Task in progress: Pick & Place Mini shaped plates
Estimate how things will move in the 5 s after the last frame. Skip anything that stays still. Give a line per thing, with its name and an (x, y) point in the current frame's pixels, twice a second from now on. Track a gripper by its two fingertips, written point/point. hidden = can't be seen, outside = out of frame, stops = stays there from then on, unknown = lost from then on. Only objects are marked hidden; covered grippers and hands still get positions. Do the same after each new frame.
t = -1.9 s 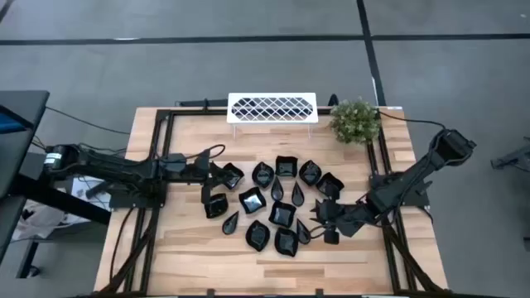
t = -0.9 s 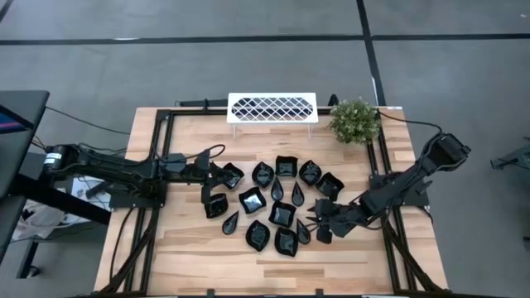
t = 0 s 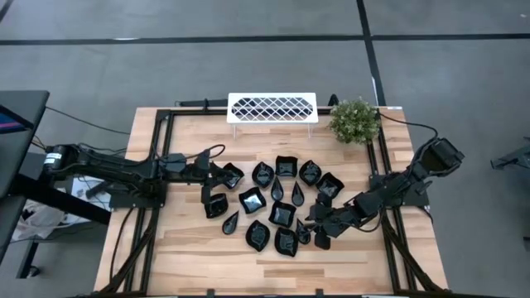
black teardrop mini plate: (303, 233) (303, 233) (303, 233) (304, 232) (304, 232) (304, 232) (304, 229) (305, 225) (303, 213) (295, 165) (294, 131)
robot's right gripper: (304, 227)/(305, 221) (304, 227)/(305, 221) (304, 227)/(305, 221) (302, 230)/(303, 224) (302, 229)/(303, 223) (302, 228)/(303, 224) (302, 227)/(302, 226) (303, 227)/(303, 226) (301, 209)/(301, 209) (295, 159)/(295, 159) (297, 119)/(297, 119)

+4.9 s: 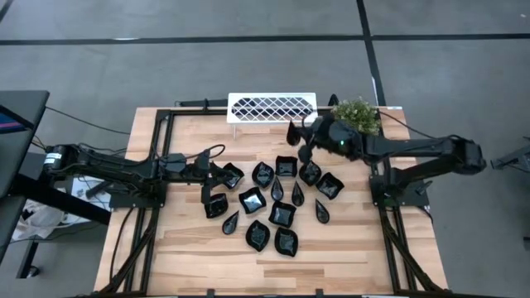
black teardrop mini plate: (293, 134) (297, 119) (301, 104) (304, 96) (304, 100) (305, 104) (305, 106) stops
robot's right gripper: (295, 127)/(295, 127) (310, 89)/(310, 89) (311, 87)/(311, 87) (304, 94)/(304, 94) (306, 97)/(306, 97) (307, 100)/(307, 100) (307, 100)/(307, 100) (308, 100)/(310, 99) (309, 93)/(311, 91) (308, 101)/(309, 99) (308, 164)/(309, 161)

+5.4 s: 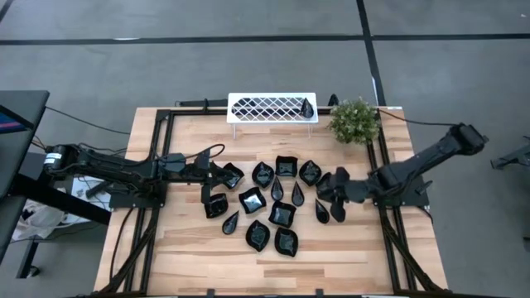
robot's right gripper: (318, 198)/(319, 195) (328, 213)/(329, 211) (323, 215)/(323, 213) (322, 214)/(323, 211) (321, 216)/(321, 213) (323, 214)/(323, 211) (323, 214)/(323, 209) stops

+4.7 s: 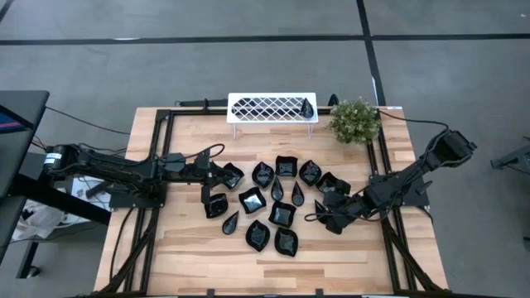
black teardrop mini plate: (321, 212) (321, 212) (321, 212) (321, 212) (321, 212) (321, 213) (321, 214) (315, 208) (298, 166) (299, 140) (303, 116)
robot's right gripper: (321, 211)/(323, 205) (321, 211)/(323, 205) (322, 211)/(323, 205) (322, 211)/(323, 205) (322, 210)/(323, 205) (323, 209)/(323, 208) (323, 209)/(323, 209) (314, 209)/(314, 209) (297, 167)/(297, 167) (313, 100)/(313, 100) (317, 92)/(317, 92)

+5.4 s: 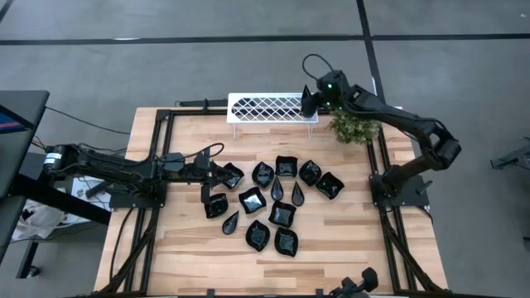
robot's right gripper: (311, 95)/(311, 95) (311, 101)/(311, 101) (312, 102)/(312, 102) (312, 102)/(312, 102) (310, 103)/(313, 101) (314, 96)/(317, 94) (310, 141)/(312, 137) (305, 183)/(306, 179) (302, 188)/(303, 185) (297, 192)/(298, 189) (294, 194)/(295, 190)

